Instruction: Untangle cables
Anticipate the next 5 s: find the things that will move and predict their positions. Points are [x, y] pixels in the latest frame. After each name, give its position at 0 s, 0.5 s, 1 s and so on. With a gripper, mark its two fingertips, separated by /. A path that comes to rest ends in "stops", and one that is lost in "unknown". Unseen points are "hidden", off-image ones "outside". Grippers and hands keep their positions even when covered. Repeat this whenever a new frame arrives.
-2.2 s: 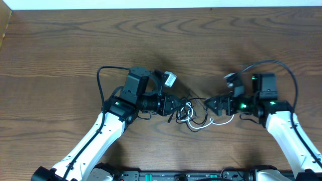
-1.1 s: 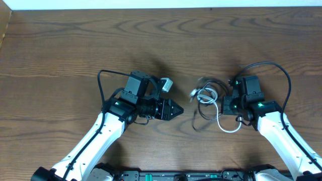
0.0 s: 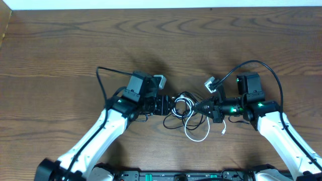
white cable: [194, 116] [194, 116] [195, 117] [192, 115] [182, 108] [176, 106] [175, 108] [181, 114] [187, 118] [190, 119] [191, 120]
long thin black cable: [189, 109] [189, 109] [191, 109] [199, 108] [213, 105] [213, 104] [197, 98] [197, 99] [199, 102] stops
black USB cable: [183, 113] [183, 113] [185, 114] [189, 112] [186, 108] [176, 105] [174, 106] [179, 112] [184, 116] [188, 117] [189, 118]
robot's left gripper: [165, 103]/[175, 104] [166, 104]/[176, 104] [177, 110]/[182, 111] [172, 109]/[172, 109] [159, 94]/[160, 94] [155, 91]/[156, 91] [159, 92]/[160, 92] [177, 105]/[178, 105] [183, 103]/[184, 103] [184, 105]/[185, 105] [187, 105]/[188, 106]
robot's right gripper: [194, 108]/[194, 108] [194, 107]/[194, 107] [194, 107]/[194, 107] [225, 113]/[225, 113] [261, 117]/[261, 117] [277, 123]/[277, 123] [262, 102]/[265, 104] [213, 99]/[218, 95] [197, 109]/[201, 104] [194, 107]/[195, 104] [192, 110]/[192, 110]

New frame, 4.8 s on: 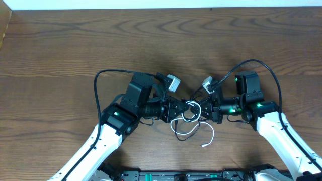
white cable: [192, 120] [190, 120] [188, 119] [188, 119] [189, 120] [190, 119] [191, 119] [193, 122] [198, 124] [202, 125] [205, 119]
long thin black cable: [200, 104] [198, 104] [194, 104] [194, 105] [195, 108] [197, 109] [198, 108] [200, 110] [206, 108] [212, 106] [211, 101]
black USB cable: [189, 118] [188, 118] [187, 116] [187, 117] [187, 118] [188, 118] [189, 118] [191, 120] [196, 119] [202, 118] [203, 117]
robot's left gripper: [188, 106]/[189, 106] [182, 100]/[182, 100] [175, 97]/[175, 97] [166, 97]/[167, 97] [181, 98]/[182, 98] [189, 100]/[189, 100] [195, 98]/[195, 99] [195, 104]/[196, 105] [189, 108]/[190, 108] [181, 105]/[183, 106] [165, 97]/[178, 100]
robot's right gripper: [191, 109]/[192, 107] [192, 114]/[192, 114] [190, 116]/[190, 116] [217, 110]/[217, 110] [201, 105]/[203, 104] [192, 110]/[194, 106] [192, 108]/[193, 107] [202, 109]/[202, 109] [239, 115]/[239, 115] [244, 110]/[244, 110] [226, 99]/[226, 99]

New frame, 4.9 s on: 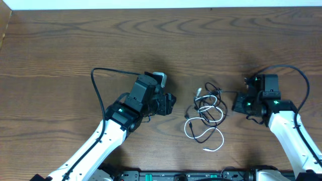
white cable: [206, 119] [204, 122] [204, 123] [204, 121] [207, 113] [210, 103] [214, 95] [224, 98] [217, 96] [208, 96] [202, 99]
long thin black cable: [214, 101] [200, 100] [196, 98] [195, 98] [207, 87] [221, 73] [231, 62] [221, 63] [206, 57] [196, 54] [201, 60]
black USB cable: [204, 117] [201, 118] [200, 118] [202, 118] [205, 115] [209, 112] [213, 108] [217, 104] [216, 104] [214, 105] [212, 105]
robot's left gripper: [163, 96]/[176, 99] [173, 98]/[186, 102] [174, 100]/[186, 104] [169, 94]/[182, 96] [170, 92]/[183, 94] [165, 102]/[179, 103] [165, 102]/[178, 103] [179, 94]/[192, 97] [190, 90]/[205, 97] [197, 91]/[212, 98] [201, 93]/[209, 96]
robot's right gripper: [234, 102]/[234, 102] [204, 101]/[204, 101] [200, 104]/[200, 104] [190, 94]/[190, 94] [192, 71]/[192, 71] [243, 31]/[243, 31] [293, 6]/[293, 6] [222, 34]/[222, 34] [199, 30]/[199, 30] [193, 30]/[193, 30] [188, 34]/[188, 34]

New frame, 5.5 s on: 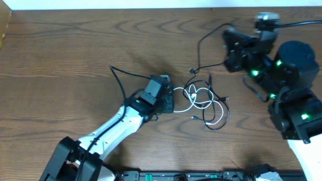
white cable: [197, 101] [185, 100] [170, 97] [172, 98] [174, 97] [174, 97] [174, 97] [174, 97] [174, 97] [170, 99] [166, 100]
long thin black cable: [206, 65] [257, 70] [260, 86] [247, 94] [234, 102] [232, 103] [231, 103] [230, 102] [229, 101] [254, 96] [278, 91]
black USB cable: [210, 105] [204, 103] [200, 102] [196, 101] [196, 101] [196, 101] [196, 101] [196, 101] [196, 101] [203, 104] [211, 106]
robot's left gripper: [170, 101]/[170, 101] [148, 97]/[148, 97] [129, 88]/[130, 88] [148, 92]/[148, 92] [159, 100]/[160, 100] [159, 101]/[160, 101] [159, 101]/[160, 101] [159, 101]/[160, 101] [159, 101]/[160, 101] [154, 102]/[155, 102] [134, 103]/[135, 103]
robot's right gripper: [229, 33]/[229, 33] outside outside [317, 88]/[317, 88] [282, 78]/[299, 91] [229, 73]/[246, 72] [192, 81]/[209, 86] [191, 78]/[202, 88] [190, 83]/[197, 88] [200, 87]/[200, 87] [274, 68]/[274, 68]

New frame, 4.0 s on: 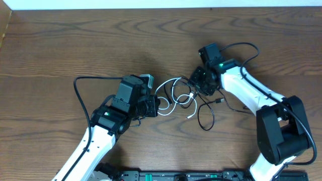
white cable: [174, 97] [170, 99] [166, 100] [163, 102] [161, 102] [159, 103] stops
long thin black cable: [229, 101] [254, 96] [278, 91] [298, 86] [302, 86] [306, 86] [306, 90] [301, 101] [295, 111] stops
black USB cable: [196, 101] [203, 104] [211, 106] [216, 108] [215, 107] [214, 107] [214, 107] [214, 107] [214, 107] [214, 107] [211, 101]
robot's left gripper: [159, 101]/[160, 101] [154, 102]/[155, 102] [134, 103]/[135, 103] [124, 101]/[125, 101] [134, 101]/[135, 101] [139, 102]/[140, 102] [139, 103]/[139, 103] [139, 103]/[139, 103] [142, 102]/[143, 102] stops
robot's right gripper: [190, 83]/[197, 88] [200, 87]/[200, 87] [274, 68]/[274, 68] outside outside outside outside [306, 52]/[319, 60] [250, 66]/[262, 70] [219, 99]/[232, 100] [221, 115]/[221, 115]

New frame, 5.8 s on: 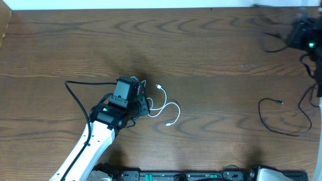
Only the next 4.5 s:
white cable: [157, 104] [157, 104] [157, 104] [160, 104] [169, 109] [175, 115] [174, 114] [174, 112] [178, 105] [216, 68]
black USB cable: [274, 31] [283, 53] [292, 74] [297, 87] stops
robot's left gripper: [144, 103]/[145, 103] [144, 103]/[145, 103] [144, 103]/[145, 103] [146, 100]/[147, 100] [188, 107]/[189, 107] [179, 114]/[179, 115] [180, 108]/[181, 109] [182, 103]/[183, 104] [170, 109]/[176, 113] [150, 103]/[159, 106]
robot's right gripper: [298, 21]/[298, 21] outside outside [308, 46]/outside [232, 72]/[251, 72] [195, 87]/[212, 85] [171, 90]/[187, 95] [165, 90]/[171, 94] [185, 88]/[185, 88] [228, 50]/[228, 50]

